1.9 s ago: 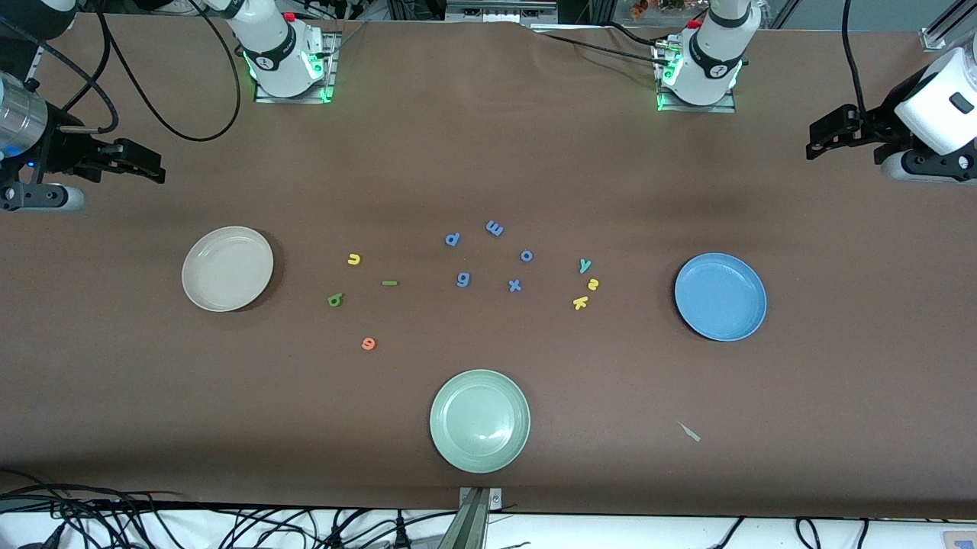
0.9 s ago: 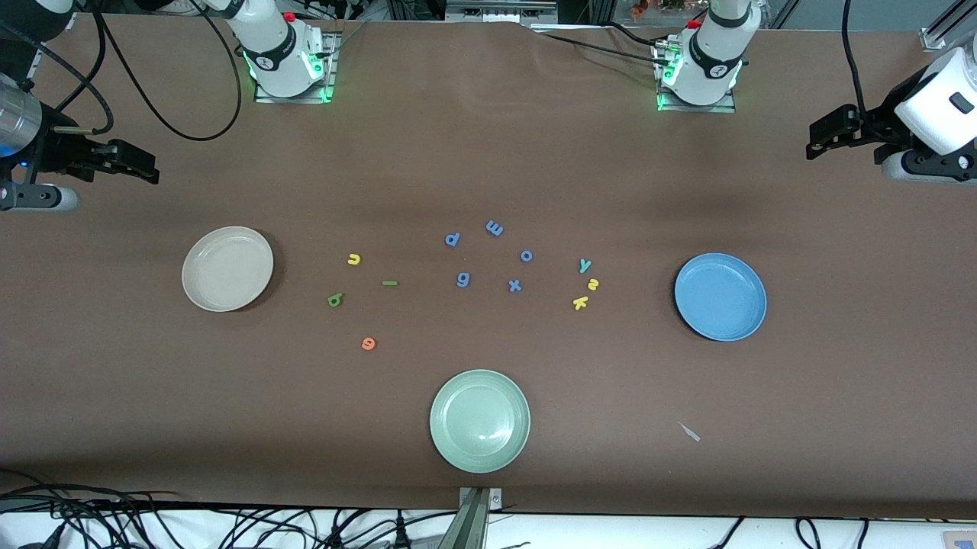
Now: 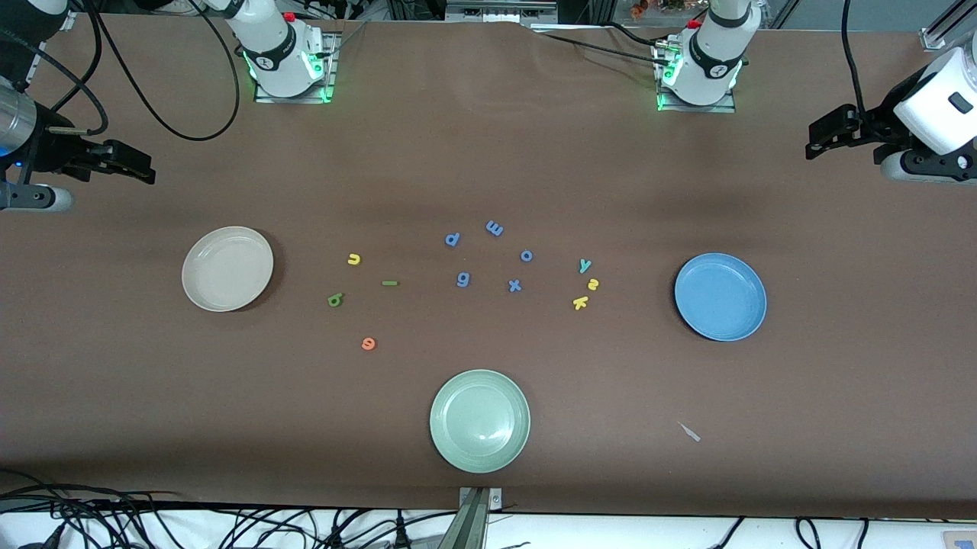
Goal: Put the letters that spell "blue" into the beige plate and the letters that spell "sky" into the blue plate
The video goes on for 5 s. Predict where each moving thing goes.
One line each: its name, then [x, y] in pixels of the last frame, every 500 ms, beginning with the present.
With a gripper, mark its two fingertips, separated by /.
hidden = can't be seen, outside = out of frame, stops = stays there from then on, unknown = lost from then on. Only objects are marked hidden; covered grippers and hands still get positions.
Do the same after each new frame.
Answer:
robot's right gripper: [92, 176]/[151, 179] [92, 176]/[151, 179] [92, 176]/[151, 179] [92, 176]/[151, 179] [92, 176]/[151, 179] [92, 176]/[151, 179] [92, 176]/[151, 178] [92, 176]/[151, 178] [109, 182]/[168, 181] [190, 254]/[242, 250] [279, 295]/[321, 296]

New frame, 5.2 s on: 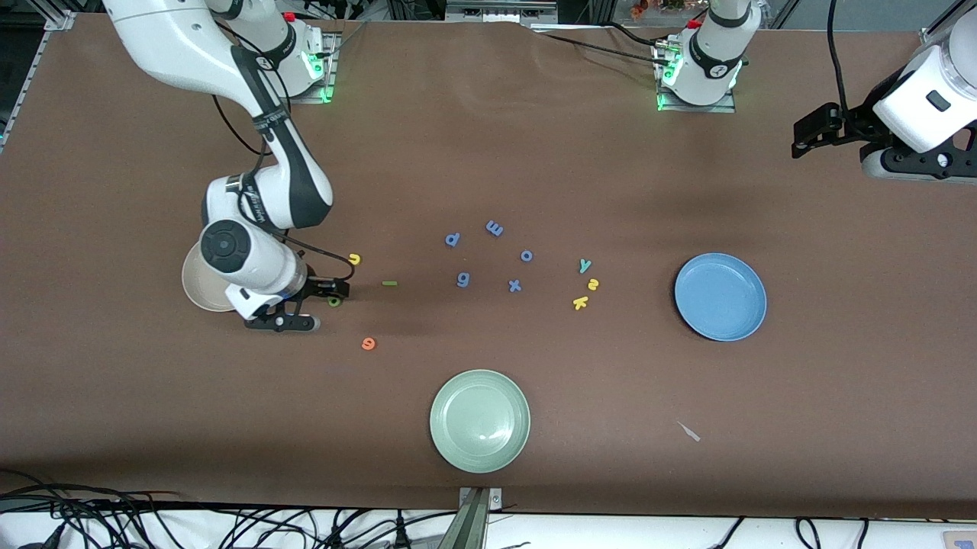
green letter b: [334, 299] [334, 299] [339, 309] [344, 322] [346, 328] [348, 332] [350, 335] [350, 335] hidden hidden hidden
robot's left gripper: [796, 151]/[858, 155] [799, 151]/[861, 155] [793, 151]/[854, 156] [699, 197]/[752, 208] [635, 217]/[679, 230] [608, 229]/[648, 241] [573, 247]/[610, 258] [572, 256]/[602, 265] [575, 262]/[586, 265] [607, 275]/[618, 278] [684, 280]/[694, 285]
robot's right gripper: [299, 294]/[340, 296] [310, 292]/[349, 294] [317, 295]/[347, 296] [329, 298]/[342, 299] [334, 298]/[335, 298] [328, 306]/[340, 307] [318, 319]/[352, 322] [325, 329]/[357, 334] [327, 333]/[357, 338] [337, 336]/[347, 338] [318, 324]/[329, 325]

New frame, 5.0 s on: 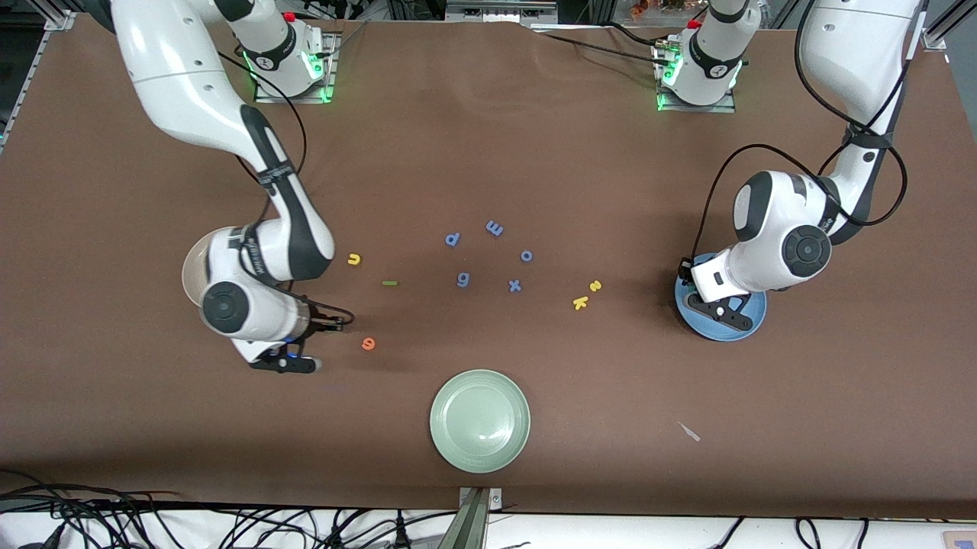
yellow letter u: [354, 259] [354, 259] [354, 259] [354, 259] [354, 259] hidden hidden hidden hidden hidden [238, 268]
yellow letter s: [595, 285] [595, 285] hidden hidden hidden hidden hidden [695, 296] hidden [695, 296] [695, 296]
robot's left gripper: [683, 281]/[694, 285] [673, 277]/[700, 290] [627, 279]/[654, 292] [577, 271]/[602, 284] [581, 279]/[594, 286] [590, 289]/[600, 293] [687, 292]/[696, 299] [688, 283]/[710, 300] [615, 282]/[643, 301] [567, 293]/[594, 310] [565, 296]/[588, 311]
robot's right gripper: [321, 325]/[332, 326] [259, 288]/[270, 287] [243, 257]/[259, 256] [245, 259]/[285, 260] [305, 262]/[342, 270] [338, 260]/[373, 270] [343, 261]/[367, 268] [350, 262]/[360, 265] [285, 261]/[297, 262] [232, 257]/[250, 257] [249, 261]/[290, 263]

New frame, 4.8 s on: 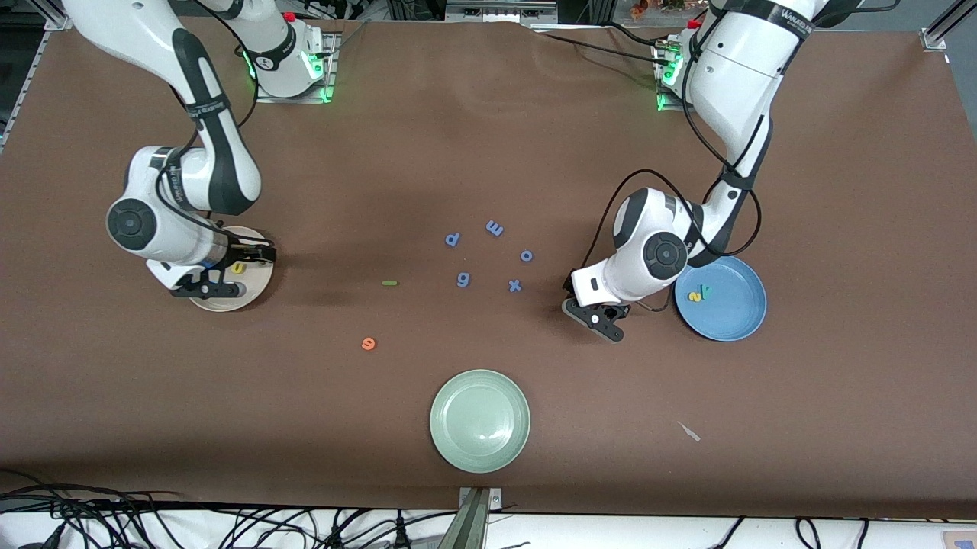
green letter l: [389, 282] [389, 282] hidden hidden hidden [461, 197] stops
robot's left gripper: [568, 295]/[591, 310] [570, 301]/[582, 310] [577, 307]/[585, 313] [677, 323]/[686, 329] [718, 294]/[734, 304] [719, 276]/[755, 299] [769, 209]/[815, 238] [818, 133]/[881, 154] [806, 132]/[869, 143] [803, 137]/[867, 147] [807, 157]/[871, 168]
robot's right gripper: [232, 259]/[268, 259] [314, 266]/[351, 273] [366, 283]/[402, 292] [373, 282]/[409, 290] [381, 285]/[401, 290] [387, 287]/[398, 289] [382, 284]/[392, 286] [376, 275]/[400, 280] [362, 265]/[400, 275] [358, 257]/[395, 270] [379, 237]/[414, 256]

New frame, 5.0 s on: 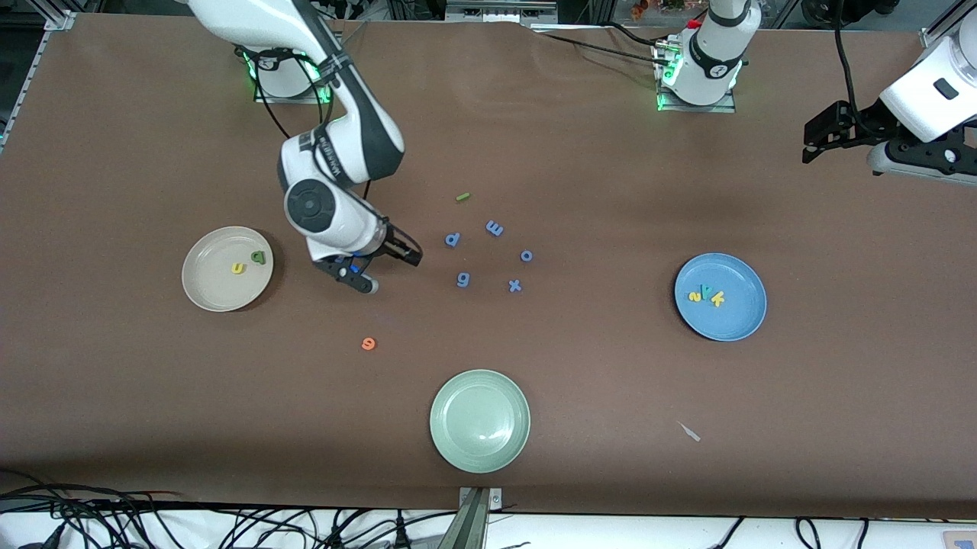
robot's left gripper: [807, 156]/[871, 167] [809, 157]/[873, 168] [811, 158]/[876, 168] [811, 157]/[875, 168] [807, 157]/[870, 168] [804, 161]/[867, 172] [803, 162]/[866, 173] [803, 169]/[866, 180] [806, 175]/[869, 186] stops
robot's right gripper: [377, 238]/[412, 258] [426, 195]/[455, 222] [457, 177]/[480, 203] [455, 186]/[474, 208] [464, 197]/[469, 202] [438, 196]/[441, 199] [354, 205]/[358, 207] [252, 232]/[256, 233] [218, 264]/[222, 265] [241, 282]/[274, 286] [316, 304]/[357, 307]

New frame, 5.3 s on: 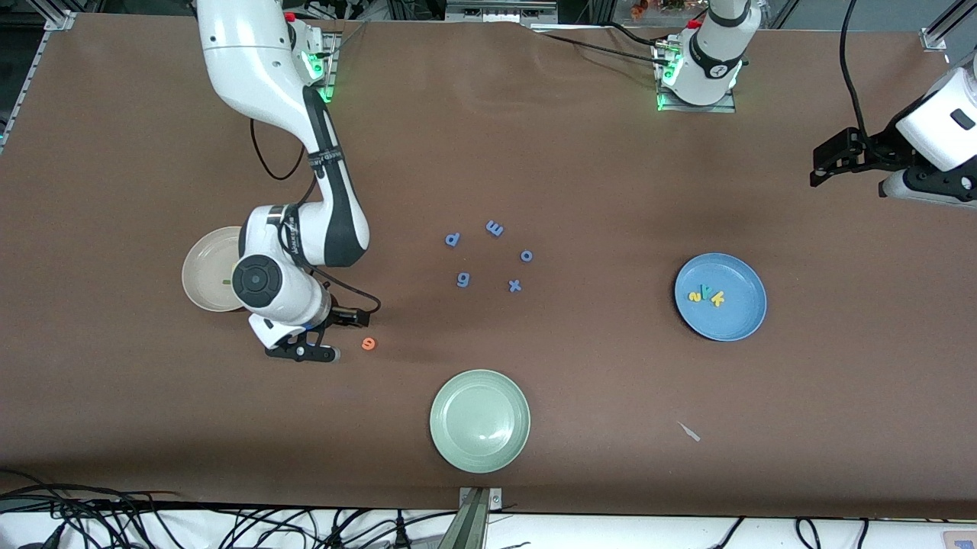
orange letter e: [368, 343] [368, 343] [368, 343] [368, 343] hidden hidden hidden hidden hidden hidden [246, 256]
robot's left gripper: [815, 180]/[877, 189] [826, 175]/[888, 182] [835, 175]/[896, 180] [839, 182]/[900, 187] [836, 184]/[897, 189] [833, 184]/[894, 190] [831, 184]/[893, 190] stops
robot's right gripper: [317, 318]/[358, 323] [341, 334]/[382, 337] [343, 344]/[383, 348] [361, 343]/[386, 346] [366, 344]/[379, 346] [305, 314]/[318, 315] [256, 266]/[269, 268] [228, 257]/[243, 257] [214, 260]/[256, 259] [216, 252]/[261, 249] [162, 204]/[214, 195]

